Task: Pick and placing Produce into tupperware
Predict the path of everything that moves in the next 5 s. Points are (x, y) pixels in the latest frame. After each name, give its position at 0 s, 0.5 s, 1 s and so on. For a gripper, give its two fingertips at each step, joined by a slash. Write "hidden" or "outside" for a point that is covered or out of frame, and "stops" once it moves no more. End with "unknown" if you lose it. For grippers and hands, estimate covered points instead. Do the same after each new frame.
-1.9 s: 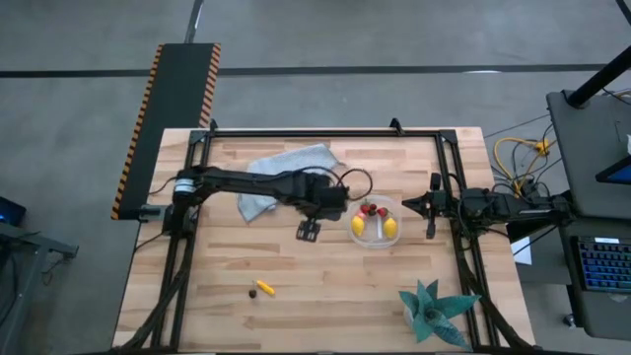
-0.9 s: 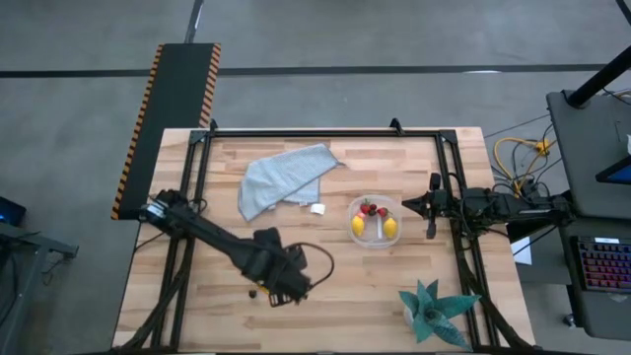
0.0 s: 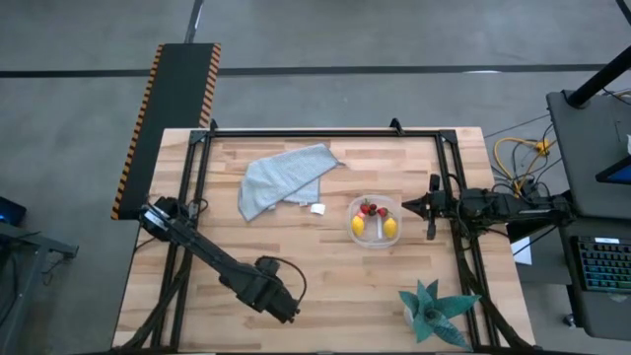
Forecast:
robot's left gripper: (249, 287)/(265, 298) (245, 294)/(262, 301) (247, 295)/(264, 301) (244, 293)/(261, 299) (248, 294)/(259, 298) (252, 296)/(256, 299) (251, 299)/(255, 302) (277, 270)/(280, 274) (327, 226)/(329, 230) (347, 213)/(349, 217) (363, 210)/(364, 215)

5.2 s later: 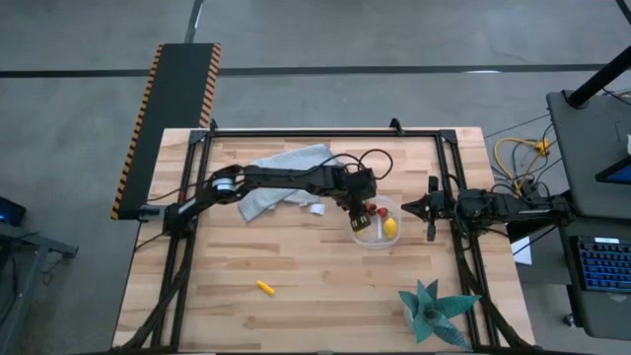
robot's left gripper: (363, 208)/(364, 212) (362, 205)/(364, 213) (354, 211)/(356, 218) (328, 245)/(327, 254) (291, 261)/(290, 270) (278, 274)/(273, 290) (270, 280)/(265, 296) (270, 283)/(265, 299) (268, 285)/(264, 298) (266, 292)/(266, 292) (281, 287)/(281, 287)

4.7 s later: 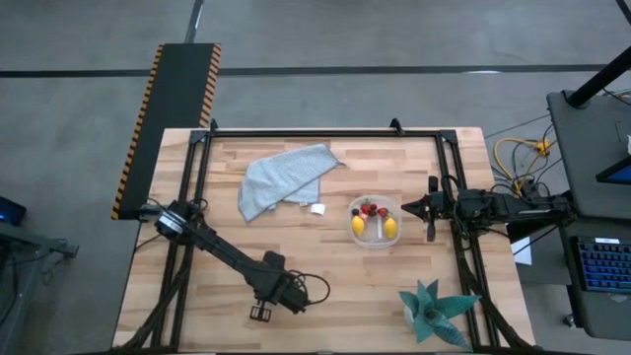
robot's left gripper: (268, 291)/(268, 292) (288, 283)/(288, 283) (313, 269)/(313, 269) (349, 241)/(349, 241) (373, 224)/(373, 224) (378, 220)/(378, 220) (374, 222)/(374, 222) (373, 224)/(373, 225) (378, 220)/(376, 229) (326, 193)/(326, 193) (258, 210)/(258, 210)

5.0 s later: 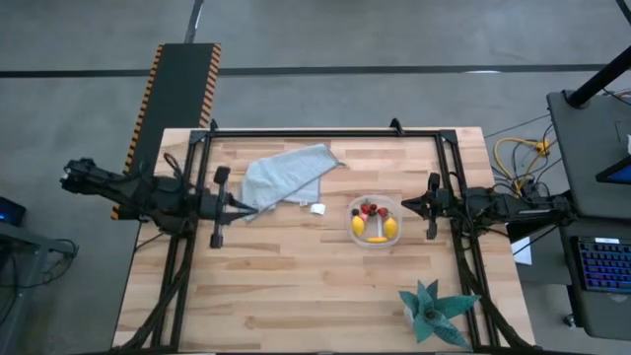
robot's left gripper: (258, 210)/(258, 210) (263, 189)/(263, 189) (247, 190)/(247, 190) (249, 197)/(249, 197) (252, 198)/(252, 198) (254, 204)/(254, 204) (254, 209)/(254, 209) stops
robot's right gripper: (401, 203)/(401, 203) (401, 202)/(401, 202) (401, 202)/(401, 202) (401, 202)/(401, 202) (401, 208)/(401, 208) (398, 215)/(398, 215) stops

